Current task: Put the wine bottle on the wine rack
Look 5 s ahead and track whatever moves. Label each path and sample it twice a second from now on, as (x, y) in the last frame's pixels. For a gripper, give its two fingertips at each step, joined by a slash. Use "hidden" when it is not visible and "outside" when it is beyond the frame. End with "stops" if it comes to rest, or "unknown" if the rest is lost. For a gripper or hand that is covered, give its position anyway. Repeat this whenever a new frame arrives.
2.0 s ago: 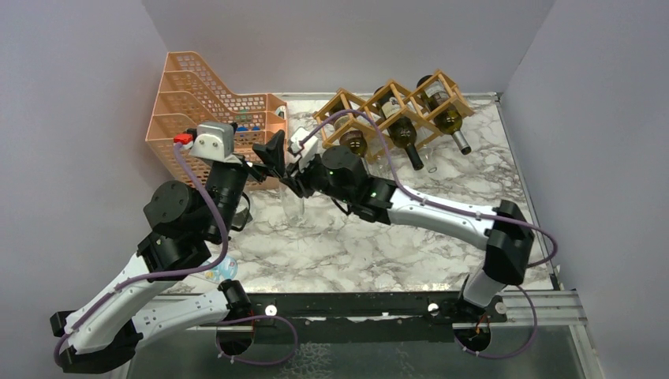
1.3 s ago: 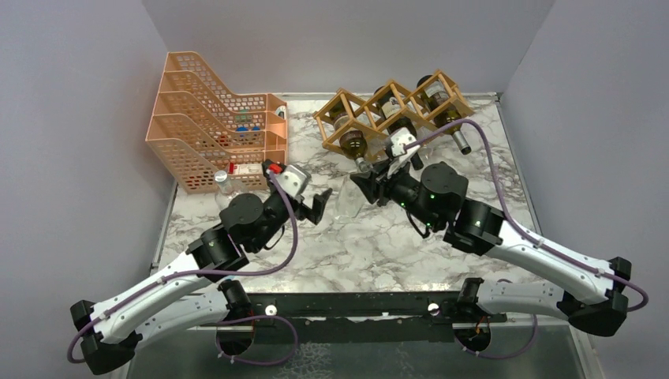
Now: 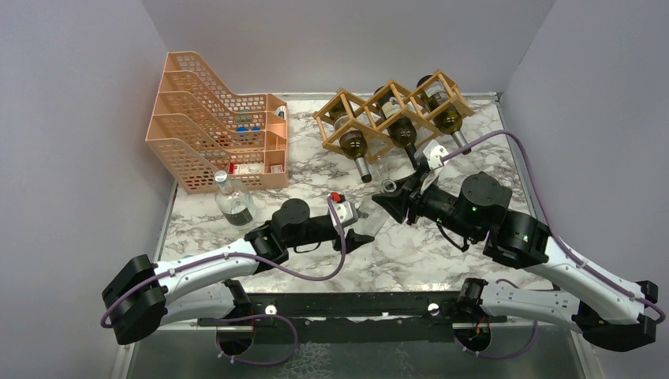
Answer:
tall clear glass bottle: (372, 211) (356, 200) (334, 205) (328, 205) (328, 205) (329, 200) (343, 156) (371, 86) (371, 91) (370, 98) (370, 102)
robot's left gripper: (367, 215)/(374, 234) (346, 191)/(353, 212) (323, 188)/(323, 205) (319, 184)/(320, 199) (319, 184)/(320, 198) (319, 179)/(320, 201) (314, 163)/(330, 193) (307, 151)/(339, 175) stops
robot's right gripper: (374, 195)/(380, 187) (388, 193)/(404, 175) (359, 202)/(379, 184) (344, 228)/(362, 211) (333, 228)/(348, 213) (337, 222)/(351, 210) (350, 179)/(368, 168) (370, 114)/(390, 109) (369, 104)/(387, 100) (366, 119)/(383, 114) (371, 123)/(387, 117)

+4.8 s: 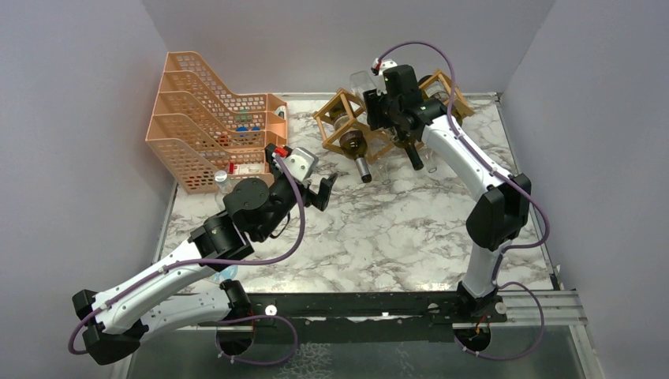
round clear bottle with dark label: (234, 201) (234, 201) (234, 201) (234, 201) (234, 201) (234, 201) (234, 201) (234, 201) (234, 201) (237, 201) (264, 205)
robot's left gripper: (302, 151)/(336, 173) (306, 152)/(338, 174) (301, 150)/(335, 172) (300, 150)/(334, 171) (300, 150)/(334, 171) (297, 147)/(332, 169) (275, 124)/(317, 141) (228, 115)/(274, 124) stops
robot's right gripper: (369, 121)/(386, 116) (370, 123)/(388, 117) (368, 121)/(390, 114) (368, 122)/(388, 116) (364, 125)/(385, 120) (363, 123)/(388, 118) (329, 131)/(352, 119) (247, 197)/(263, 177) (214, 190)/(228, 172) (217, 185)/(222, 177) (262, 192)/(268, 184)

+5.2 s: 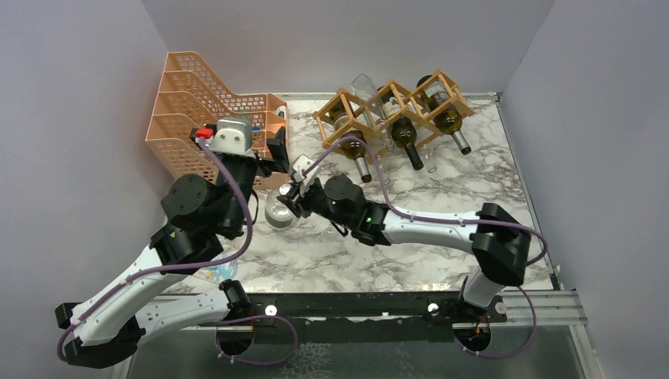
round clear bottle with dark label: (280, 207) (309, 216) (317, 222) (323, 227) (321, 225) (319, 225) (317, 224) (319, 221) (315, 205) (334, 125) (409, 59)
robot's left gripper: (238, 120)/(285, 127) (272, 135)/(310, 143) (281, 182)/(310, 184) (289, 202)/(315, 203) (295, 201)/(316, 202) (297, 200)/(316, 201) (296, 199)/(314, 200) (288, 193)/(309, 193) (262, 163)/(291, 160) (235, 147)/(266, 142) (246, 156)/(276, 153)
robot's right gripper: (279, 196)/(286, 187) (323, 212)/(330, 204) (345, 231)/(352, 224) (356, 255)/(362, 248) (350, 256)/(360, 247) (338, 253)/(349, 243) (336, 249)/(343, 242) (343, 250)/(349, 244) (342, 240)/(349, 233) (346, 166)/(355, 160) (413, 104)/(424, 102)

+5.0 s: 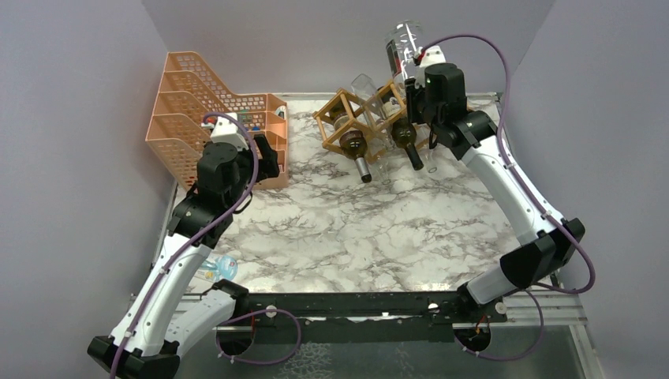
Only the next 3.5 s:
round clear bottle with dark label: (408, 58) (420, 74) (420, 86) stops
robot's left gripper: (244, 155)/(275, 151) (250, 158)/(281, 157) (255, 159)/(284, 158) (266, 162)/(297, 161) (272, 167)/(303, 167) (268, 161)/(299, 164) (255, 141)/(290, 147) (225, 120)/(266, 127)
robot's right gripper: (408, 105)/(418, 103) (434, 109)/(444, 105) (433, 118)/(442, 114) (433, 121)/(443, 116) (424, 116)/(443, 108) (433, 117)/(457, 114) (452, 165)/(479, 166) (478, 155)/(508, 156)

